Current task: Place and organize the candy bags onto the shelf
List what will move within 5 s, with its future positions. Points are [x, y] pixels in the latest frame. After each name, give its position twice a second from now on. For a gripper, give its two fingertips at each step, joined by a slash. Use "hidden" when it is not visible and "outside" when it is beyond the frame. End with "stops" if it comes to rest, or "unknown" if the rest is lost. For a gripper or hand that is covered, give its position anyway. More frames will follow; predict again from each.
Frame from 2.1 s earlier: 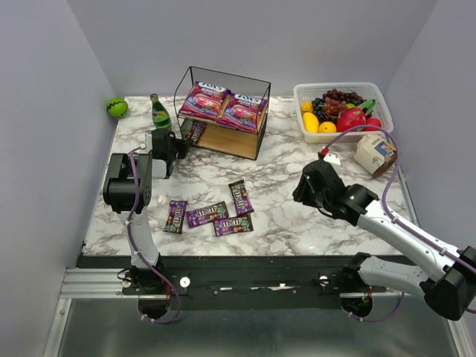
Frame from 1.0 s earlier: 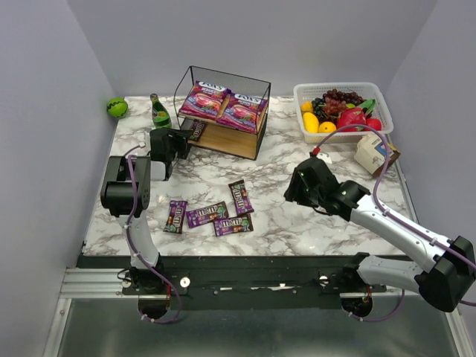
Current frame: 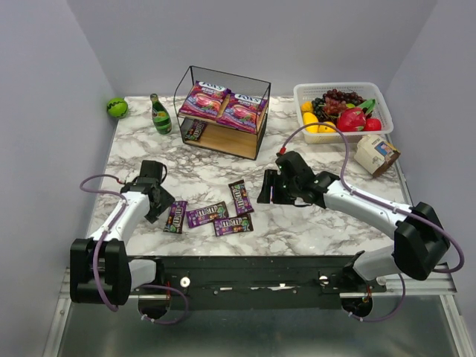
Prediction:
brown and purple M&M's bag: [176, 216] [176, 216] [181, 207] [199, 186] [199, 186] [199, 186] [200, 185] [202, 175] [205, 160] [210, 141] [212, 132]
robot's left gripper: [158, 216]/[169, 205] [163, 218]/[172, 210] [174, 208]/[178, 204] [192, 178]/[199, 174] [181, 187]/[193, 179] [185, 198]/[194, 189] [188, 194]/[192, 190] [190, 190]/[190, 190] [194, 164]/[194, 164] [202, 142]/[202, 142] [203, 134]/[203, 134]
robot's right gripper: [258, 200]/[272, 201] [258, 202]/[272, 203] [257, 202]/[272, 203] [256, 198]/[270, 199] [259, 197]/[273, 198] [261, 200]/[275, 202] [265, 201]/[279, 203] [266, 201]/[281, 203] [270, 199]/[285, 201] [277, 201]/[292, 203] [283, 199]/[298, 201]

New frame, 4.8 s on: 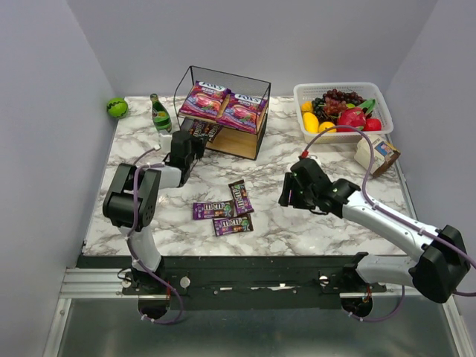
robot's left gripper: [205, 137]/[205, 137] [204, 138]/[204, 138] [206, 140]/[206, 140] [206, 143]/[207, 134] [201, 156]/[204, 143] [177, 155]/[192, 139] [179, 187]/[192, 179] [190, 207]/[199, 202] [194, 214]/[201, 209] [201, 210]/[205, 207] [203, 206]/[203, 206]
robot's right gripper: [281, 200]/[296, 202] [286, 198]/[301, 201] [290, 198]/[305, 201] [290, 198]/[306, 201] [290, 199]/[306, 201] [265, 204]/[279, 204] [232, 203]/[241, 202] [226, 208]/[229, 208] [229, 213]/[231, 213] [230, 211]/[232, 211] [238, 207]/[242, 207]

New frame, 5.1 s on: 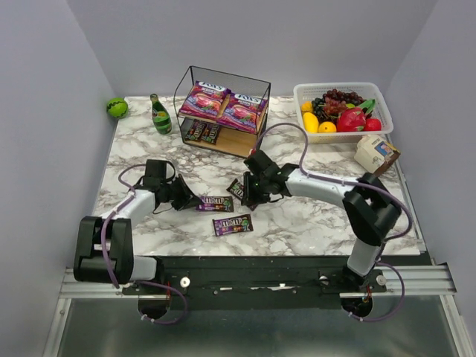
purple M&M's candy bag: [215, 203] [210, 156] [210, 146] [225, 137] stops
robot's left gripper: [202, 201]/[202, 201] [197, 159]/[197, 159] [201, 151]/[201, 151] [221, 140]/[221, 140] [219, 141]/[219, 141] [219, 147]/[219, 147] [219, 148]/[219, 148] [218, 149]/[218, 143] [217, 153]/[216, 142] [213, 155]/[215, 142] [189, 171]/[200, 154]
robot's right gripper: [242, 203]/[248, 204] [256, 189]/[267, 190] [276, 190]/[288, 192] [295, 191]/[307, 194] [308, 195]/[320, 199] [311, 195]/[323, 199] [312, 195]/[324, 199] [312, 197]/[324, 201] [312, 198]/[325, 203] [308, 199]/[323, 205] [295, 200]/[311, 204]

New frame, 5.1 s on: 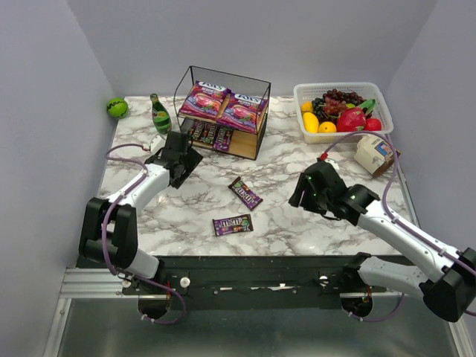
purple M&M's candy bag: [233, 225] [233, 225] [233, 225] [233, 225] [233, 224] [234, 223] [231, 213] [222, 185] [223, 159] [230, 141] [235, 138]
robot's left gripper: [183, 179]/[198, 161] [184, 195]/[203, 184] [201, 223]/[213, 216] [210, 229]/[218, 223] [216, 229]/[219, 227] [219, 227]/[221, 225] [221, 215]/[221, 215] [213, 182]/[213, 182] [213, 162]/[213, 162] [226, 138]/[226, 138] [235, 139]/[235, 139]
robot's right gripper: [290, 201]/[306, 205] [257, 215]/[270, 215] [245, 220]/[251, 220] [244, 224]/[249, 224] [246, 226]/[250, 226] [246, 226]/[249, 226] [249, 220]/[254, 220] [264, 199]/[272, 200] [283, 194]/[293, 196] [298, 199]/[309, 202] [309, 203]/[319, 207]

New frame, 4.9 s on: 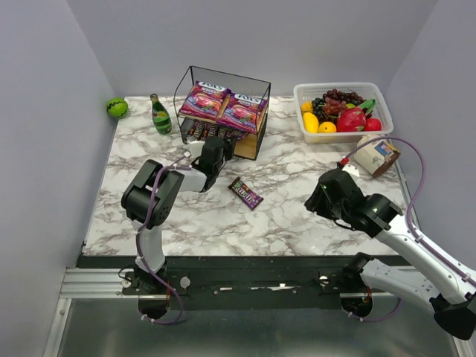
robot's left gripper: [234, 137]/[234, 137] [231, 149]/[231, 149] [232, 150]/[232, 150] [233, 152]/[233, 146] [233, 153]/[233, 143] [229, 155]/[231, 145] [212, 165]/[219, 156] [201, 180]/[220, 170] [211, 179]/[228, 174] [225, 179]/[235, 176] [232, 180]/[236, 178]
robot's right gripper: [307, 203]/[318, 207] [311, 203]/[322, 208] [312, 204]/[323, 208] [313, 205]/[324, 210] [313, 206]/[325, 211] [310, 205]/[322, 210] [282, 207]/[293, 210] [256, 201]/[262, 202] [252, 206]/[255, 206] [260, 206]/[263, 206] [259, 194]/[262, 195]

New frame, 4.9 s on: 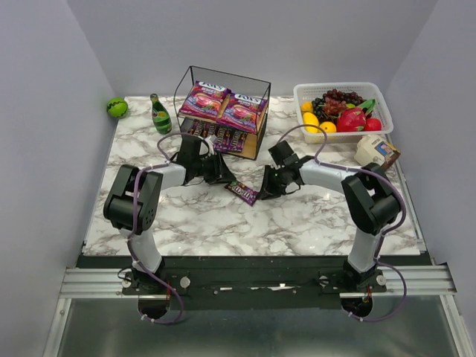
purple M&M's candy bag: [242, 192] [243, 189] [243, 188] [242, 188] [242, 190] [243, 190] [234, 166] [223, 153] [232, 143] [241, 138] [246, 141]
robot's left gripper: [231, 180]/[236, 178] [230, 183]/[234, 181] [223, 183]/[230, 180] [226, 185]/[230, 183] [231, 185]/[233, 184] [232, 185]/[232, 185] [224, 163]/[224, 163] [211, 159]/[211, 159] [222, 142]/[222, 142] [234, 135]/[234, 135] [244, 137]/[244, 137]
robot's right gripper: [259, 197]/[262, 198] [260, 184]/[263, 185] [260, 182]/[262, 183] [256, 189]/[258, 189] [258, 195]/[259, 195] [260, 193]/[261, 193] [269, 175]/[274, 176] [282, 185]/[288, 187] [292, 188]/[297, 191] [299, 190]/[305, 193] [304, 192]/[310, 195]

